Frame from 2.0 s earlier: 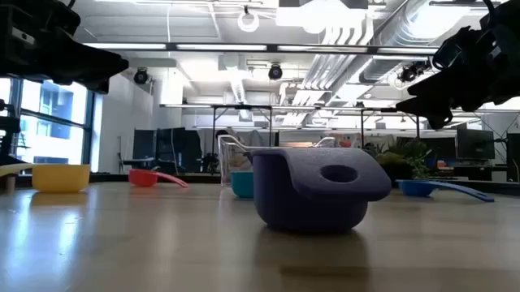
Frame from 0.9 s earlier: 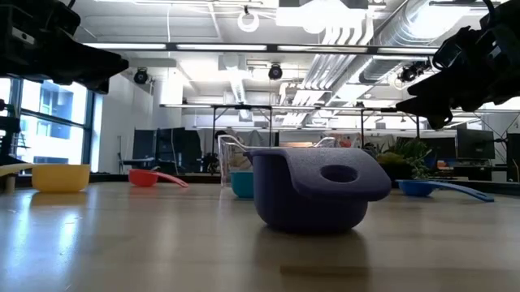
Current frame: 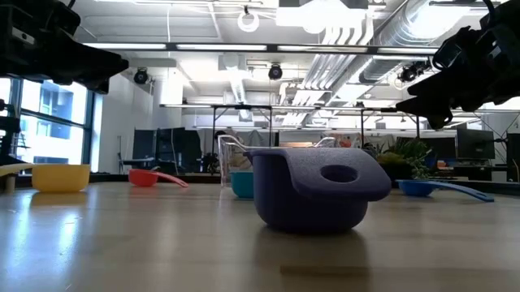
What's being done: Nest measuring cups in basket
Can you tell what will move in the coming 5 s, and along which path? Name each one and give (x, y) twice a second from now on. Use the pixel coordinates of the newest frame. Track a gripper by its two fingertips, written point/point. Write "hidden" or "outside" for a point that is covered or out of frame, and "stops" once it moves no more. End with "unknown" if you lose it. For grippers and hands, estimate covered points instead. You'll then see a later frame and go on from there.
robot's left gripper: (127, 64)/(121, 61) (127, 64)/(121, 61) (127, 64)/(121, 61) (121, 55)/(113, 51) (112, 24)/(104, 17) (42, 36)/(24, 23) outside outside outside outside outside

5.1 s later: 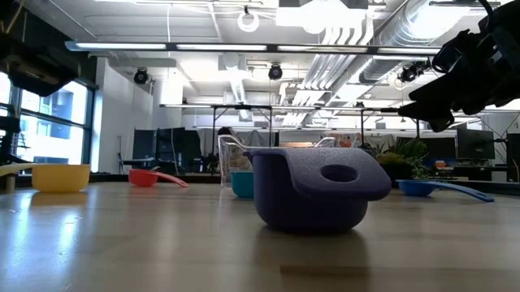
green measuring cup: hidden hidden hidden (210, 28) (187, 40) (161, 38) (136, 35) (115, 30) (107, 25) (109, 23) (119, 15)
robot's left gripper: outside (88, 105)/(87, 105) (170, 68)/(170, 67) (202, 53)/(202, 52) (173, 67)/(173, 66) (132, 69)/(132, 69) (125, 65)/(125, 64) (115, 58)/(115, 58) (106, 52)/(106, 51) (106, 67)/(106, 66) (112, 54)/(112, 53)
robot's right gripper: (409, 99)/(398, 112) (409, 100)/(398, 114) (409, 100)/(398, 114) (409, 101)/(398, 114) (403, 94)/(397, 115) outside/(396, 26) outside outside outside outside outside

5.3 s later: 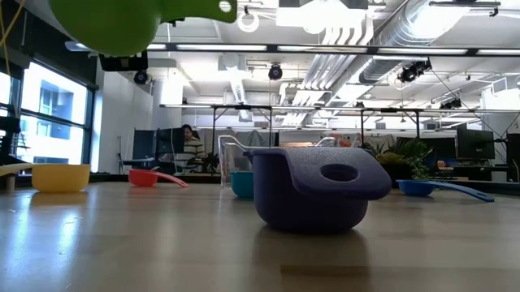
green measuring cup: (123, 11) (136, 10) (158, 1) (168, 3) (175, 5) (178, 6) (178, 4) (181, 6) (196, 15) (229, 15) (321, 8)
robot's left gripper: (126, 43)/(125, 42) (135, 40)/(135, 39) (156, 18)/(156, 17) (165, 25)/(165, 24) (178, 29)/(178, 26) (181, 28)/(181, 21) (184, 20)/(184, 12) (189, 21)/outside (191, 19)/outside (201, 2)/outside outside

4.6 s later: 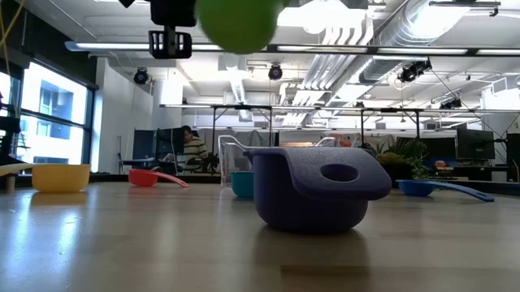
green measuring cup: (239, 15) (350, 6) (448, 8) (510, 23) hidden hidden hidden hidden hidden hidden hidden
robot's left gripper: (202, 1)/outside outside outside outside (213, 6)/outside (215, 9)/outside (219, 15)/outside (219, 16)/outside (219, 16)/outside (220, 16)/outside (225, 26)/(227, 8)

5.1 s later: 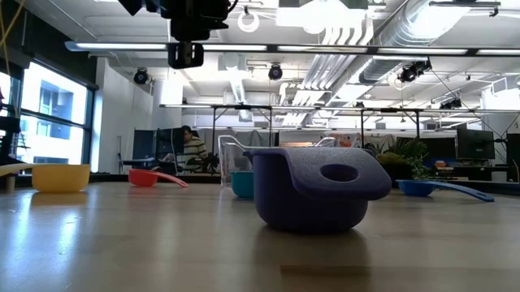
robot's left gripper: (225, 27)/(227, 9) (226, 29)/(228, 12) (214, 12)/outside (211, 8)/outside (212, 8)/outside (213, 7)/outside (213, 7)/outside (213, 7)/outside (213, 7)/outside outside outside

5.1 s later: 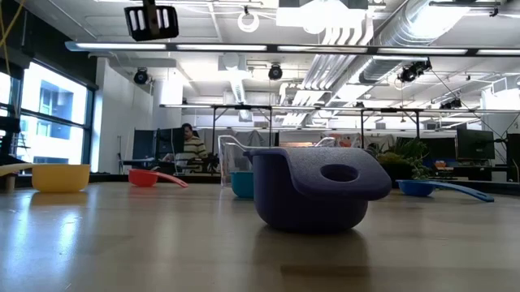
purple measuring cup: (316, 188) (316, 188) (316, 188) (316, 188) (317, 181) (330, 129) (364, 42) (407, 7) (453, 13) (496, 24) (515, 44)
robot's left gripper: outside outside (128, 5)/outside (126, 5)/outside (127, 6)/outside (126, 7)/outside (126, 7)/outside (127, 8)/outside (129, 10)/outside (138, 18)/(139, 4) (141, 21)/(143, 8)
robot's right gripper: outside/(488, 14) (326, 30)/(352, 54) (329, 100)/(361, 120) (336, 157)/(371, 174) (351, 177)/(363, 183) (355, 165)/(356, 166) (385, 54)/(385, 54) outside (471, 6)/(471, 6) outside outside

